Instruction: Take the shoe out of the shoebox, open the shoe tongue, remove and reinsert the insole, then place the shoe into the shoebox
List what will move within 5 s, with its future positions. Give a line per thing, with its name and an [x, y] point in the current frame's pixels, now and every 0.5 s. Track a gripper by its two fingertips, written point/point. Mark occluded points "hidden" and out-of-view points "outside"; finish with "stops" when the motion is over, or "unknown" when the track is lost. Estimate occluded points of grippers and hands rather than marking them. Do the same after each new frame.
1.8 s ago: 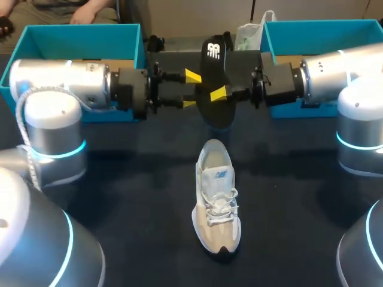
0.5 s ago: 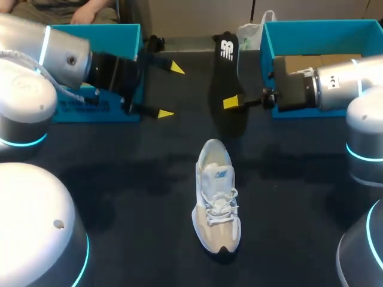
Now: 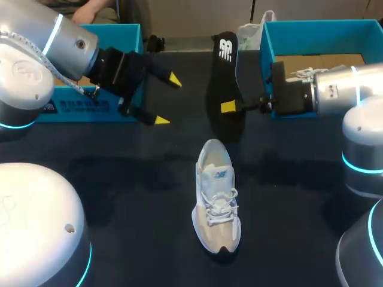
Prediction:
black insole: [226, 89] [225, 95] [222, 99] [220, 103] [217, 107] [216, 109] [214, 111] [215, 114] [216, 117] [216, 123] [216, 130]
robot's left gripper: [178, 88]/[168, 121] [174, 101]/[168, 131] [177, 128]/[175, 155] [181, 135]/[181, 161] [183, 146]/[183, 171] [184, 148]/[184, 173] [188, 150]/[187, 176] [191, 152]/[191, 179] stops
robot's right gripper: [222, 109]/[222, 110] [221, 117]/[221, 117] [220, 126]/[220, 126] [216, 129]/[217, 128] [213, 129]/[213, 129] [211, 131]/[211, 130] [209, 133]/[209, 133] [210, 135]/[210, 135] [211, 138]/[211, 138] [209, 142]/[209, 142] [209, 150]/[209, 150]

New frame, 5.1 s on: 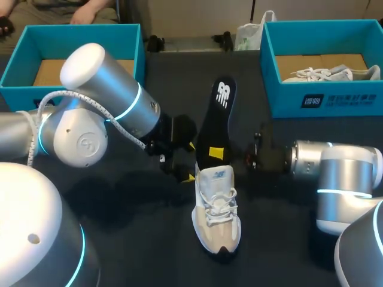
black insole: [216, 132] [216, 139] [215, 142] [216, 143] [216, 143] [216, 143] [217, 153] [216, 160] [216, 160] [216, 166] [216, 171]
robot's right gripper: [209, 152]/[210, 152] [211, 161]/[211, 161] [210, 167]/[210, 167] [209, 164]/[209, 162] [208, 158]/[208, 155] [207, 147]/[207, 147] [209, 161]/[209, 161] [208, 170]/[208, 168] [207, 157]/[207, 153] [208, 152]/[208, 151] [208, 169]/[208, 169]

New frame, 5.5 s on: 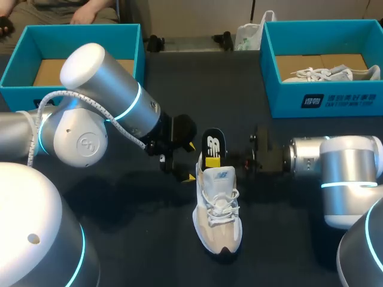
black insole: [215, 177] [216, 184] [217, 191] [217, 193] [217, 195] [217, 198] stops
robot's left gripper: [191, 153]/[192, 179] [191, 153]/[192, 179] [191, 153]/[192, 179] [191, 153]/[192, 179] [191, 153]/[192, 179] [191, 153]/[192, 179] [191, 153]/[192, 179] [191, 152]/[191, 179] [187, 148]/[186, 175] [173, 135]/[171, 160] [155, 114]/[149, 137]
robot's right gripper: [206, 163]/[207, 159] [208, 152]/[208, 152] [207, 167]/[207, 166] [205, 166]/[207, 162] [208, 155]/[208, 155] [206, 168]/[206, 168] [205, 164]/[207, 162] [206, 157]/[208, 154] [210, 150]/[212, 148] [214, 136]/[217, 136] [214, 116]/[222, 116]

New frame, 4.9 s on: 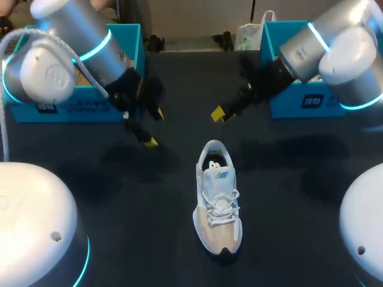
robot's left gripper: [159, 120]/[154, 143] [143, 95]/[134, 117] [143, 95]/[135, 117] [143, 95]/[134, 117] [143, 95]/[135, 117] [141, 96]/[132, 118] [133, 86]/[121, 107] stops
robot's right gripper: [214, 119]/[221, 119] [217, 106]/[221, 105] [217, 102]/[217, 102] [213, 114]/[213, 114] [210, 136]/[210, 136] [211, 138]/[211, 138] [207, 148]/[207, 148] [211, 158]/[211, 158] [220, 169]/[220, 169] [221, 175]/[221, 175] [216, 172]/[216, 172]

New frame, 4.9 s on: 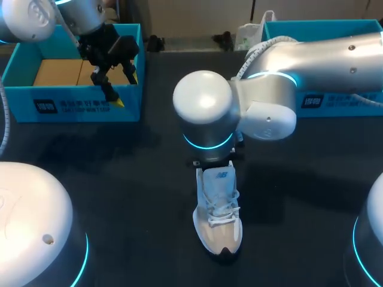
robot's right gripper: [217, 174]/[217, 174] [215, 177]/[215, 177] [212, 173]/[212, 173] [212, 175]/[224, 174] [201, 180]/[233, 176] [199, 183]/[232, 179] [197, 192]/[232, 188] [200, 189]/[226, 185] [210, 185]/[219, 184] [212, 180]/[221, 178] [212, 177]/[221, 175]

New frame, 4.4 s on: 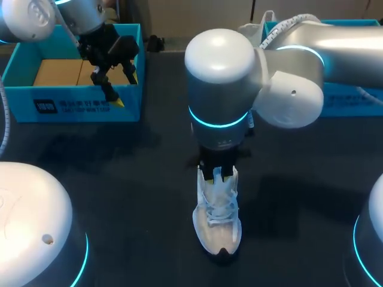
black insole: hidden hidden hidden hidden [218, 200] [218, 200] [218, 200] [217, 199] [217, 198] [222, 192] [235, 176]
white and beige sneaker: [217, 200] [217, 200] [217, 200] [217, 200] [217, 200] [217, 200] [217, 199] [217, 198] [216, 197] [222, 190] [235, 174]
robot's right gripper: [213, 182]/[221, 181] [213, 178]/[221, 176] [212, 179]/[221, 177] [212, 165]/[226, 157] [209, 168]/[226, 141] [213, 160]/[220, 129] [209, 158]/[210, 129] [216, 159]/[216, 132] [217, 160]/[217, 138] [220, 152]/[220, 148] [235, 132]/[235, 128]

